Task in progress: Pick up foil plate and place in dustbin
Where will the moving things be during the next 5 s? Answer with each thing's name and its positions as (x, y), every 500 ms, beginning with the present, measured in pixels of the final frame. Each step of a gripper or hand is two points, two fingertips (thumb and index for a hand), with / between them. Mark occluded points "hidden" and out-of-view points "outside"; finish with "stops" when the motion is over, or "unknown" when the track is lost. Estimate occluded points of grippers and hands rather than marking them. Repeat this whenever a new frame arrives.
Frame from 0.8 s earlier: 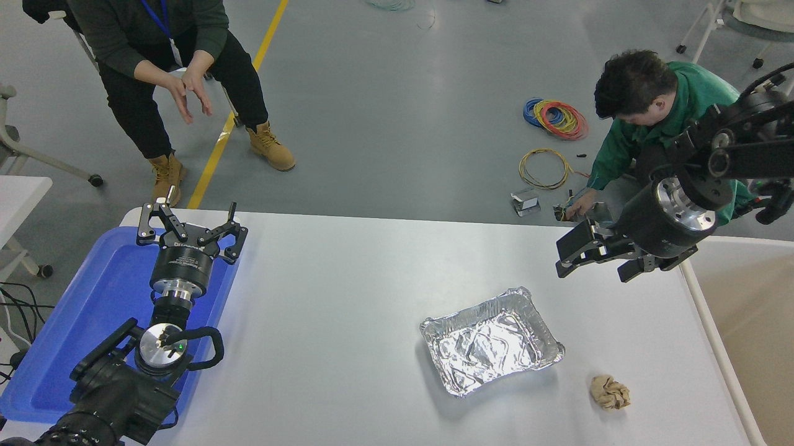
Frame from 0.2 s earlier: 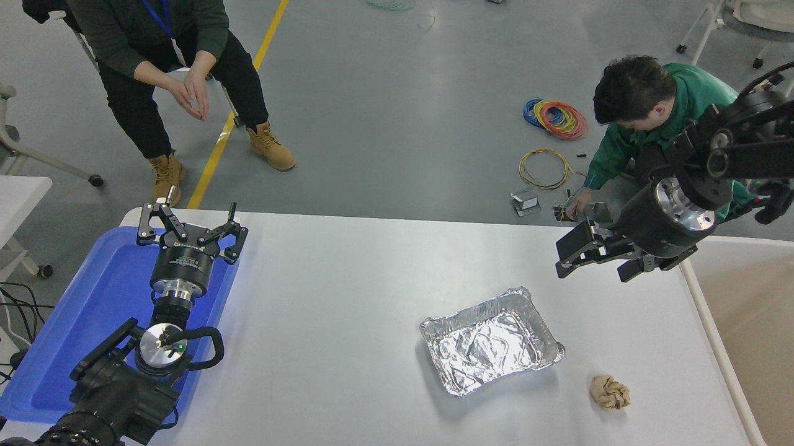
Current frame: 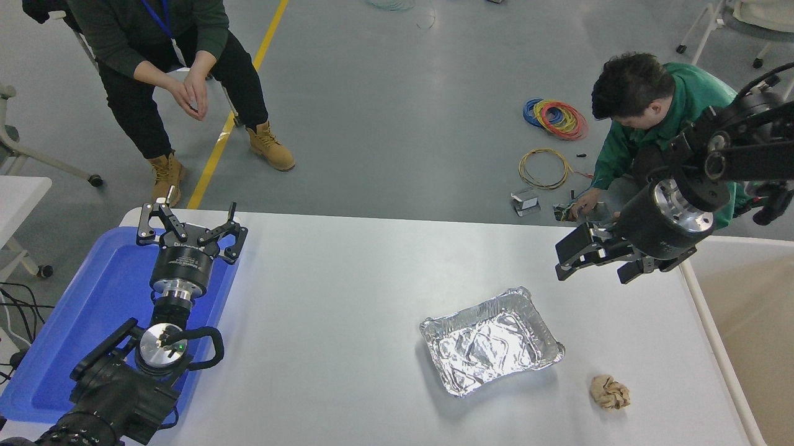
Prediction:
silver foil tray: (493, 342) (493, 342) (493, 342) (493, 342) (493, 342) (493, 342) (493, 342) (491, 342) (495, 327) (515, 281) (527, 229)
seated person's left hand: (191, 95)/(200, 118) (191, 95)/(200, 118) (191, 95)/(200, 118) (191, 95)/(200, 118) (191, 96)/(200, 119) (191, 96)/(200, 118) (194, 106)/(199, 125) (192, 107)/(194, 124) (183, 90)/(187, 104) (181, 76)/(183, 89) (174, 65)/(176, 80)
seated person's right hand: (189, 89)/(202, 118) (189, 89)/(203, 118) (189, 89)/(203, 118) (189, 89)/(203, 118) (190, 90)/(204, 119) (189, 89)/(204, 117) (195, 103)/(205, 124) (194, 106)/(200, 120) (185, 88)/(190, 100) (184, 77)/(189, 90) (174, 69)/(179, 83)
robot's right gripper: (564, 272)/(622, 276) (563, 271)/(621, 273) (547, 264)/(603, 264) (524, 262)/(578, 259) (494, 282)/(542, 276) (503, 303)/(547, 294) (517, 320)/(538, 315) (532, 321)/(532, 321) (534, 312)/(534, 312) (566, 262)/(566, 262) (586, 204)/(586, 204)

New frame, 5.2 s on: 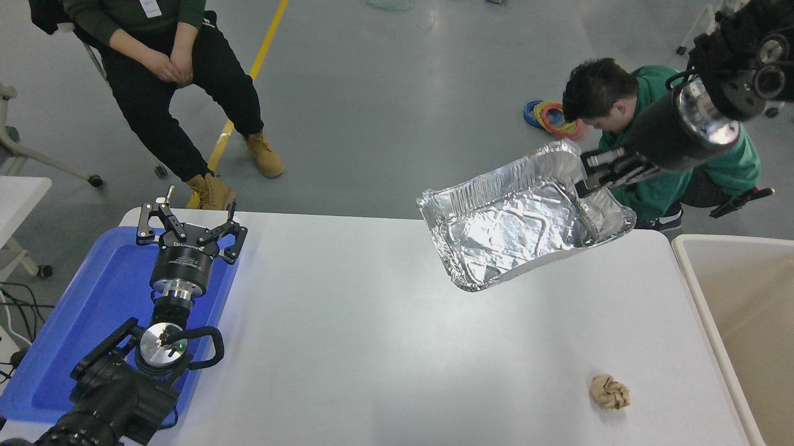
silver foil tray: (524, 217) (535, 202) (667, 172) (759, 211) (775, 269) (769, 319) (763, 332) hidden hidden hidden hidden
seated person's left hand: (177, 68)/(180, 83) (179, 78)/(179, 90) (186, 79)/(185, 93) (155, 92)/(154, 106) (115, 124)/(105, 126) (149, 115)/(141, 128) (151, 118)/(138, 134) (150, 119)/(137, 134) (149, 115)/(141, 128) (150, 102)/(151, 113) outside
crouching person's left hand: outside outside (576, 196)/(568, 201) (575, 199)/(566, 204) (576, 201)/(567, 204) (573, 196)/(564, 201) (560, 192)/(550, 191) (570, 194)/(561, 198) (577, 197)/(569, 201) stops
crouching person's right hand: outside outside (572, 209)/(576, 219) (570, 210)/(574, 220) (572, 212)/(573, 222) (627, 225)/(624, 229) (562, 207)/(561, 217) (577, 212)/(576, 221) (576, 210)/(575, 220) (560, 205)/(561, 215) (558, 209)/(558, 219)
robot's right gripper: (583, 186)/(583, 186) (601, 175)/(601, 175) (736, 173)/(736, 173) outside outside outside outside outside (743, 185)/outside (634, 143)/(686, 155) (582, 191)/(636, 198)

